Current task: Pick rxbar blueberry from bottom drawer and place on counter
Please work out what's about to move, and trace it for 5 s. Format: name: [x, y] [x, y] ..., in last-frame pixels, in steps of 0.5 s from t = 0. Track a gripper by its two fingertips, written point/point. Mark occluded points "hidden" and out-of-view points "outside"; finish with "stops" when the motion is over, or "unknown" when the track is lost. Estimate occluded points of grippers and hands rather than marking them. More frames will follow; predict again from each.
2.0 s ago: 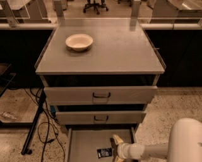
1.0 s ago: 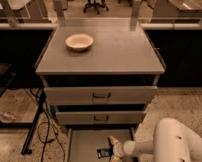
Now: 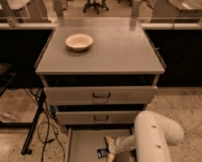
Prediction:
dark blue snack bar: [104, 153] [104, 153] [104, 152] [104, 149] [104, 149] [105, 149] [106, 149] [109, 147] [113, 142] [116, 139] [116, 140]
robot gripper: [105, 137]/[107, 161] [105, 140]/[106, 160] [104, 146]/[104, 157] [104, 144]/[104, 154] [104, 143]/[104, 153] [105, 143]/[105, 154] [107, 144]/[107, 154] [110, 141]/[109, 152] [114, 136]/[113, 147] [116, 133]/[117, 144] [116, 134]/[117, 145]

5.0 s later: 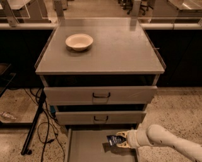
dark blue snack bar: [116, 140] [123, 140] [128, 134] [128, 131] [125, 117] [123, 105] [123, 101] [123, 98] [124, 83] [120, 60] [115, 48]
robot gripper: [116, 134]/[117, 145] [122, 134]/[123, 146] [127, 127]/[128, 139] [127, 124]/[128, 137] [123, 110]/[126, 122] [121, 97]/[125, 110] [121, 94]/[125, 106] [121, 90]/[126, 103] [122, 75]/[128, 88] [117, 52]/[124, 65] [113, 40]/[119, 53]

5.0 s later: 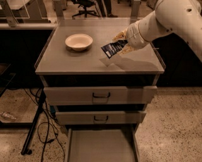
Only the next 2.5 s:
dark blue snack bar: [115, 48] [114, 46] [112, 48] [113, 54] [113, 56] [114, 56]
robot gripper: [113, 40]/[119, 53] [112, 38]/[118, 52] [110, 40]/[116, 53] [111, 46]/[117, 59] [112, 47]/[117, 61] [112, 48]/[117, 61]

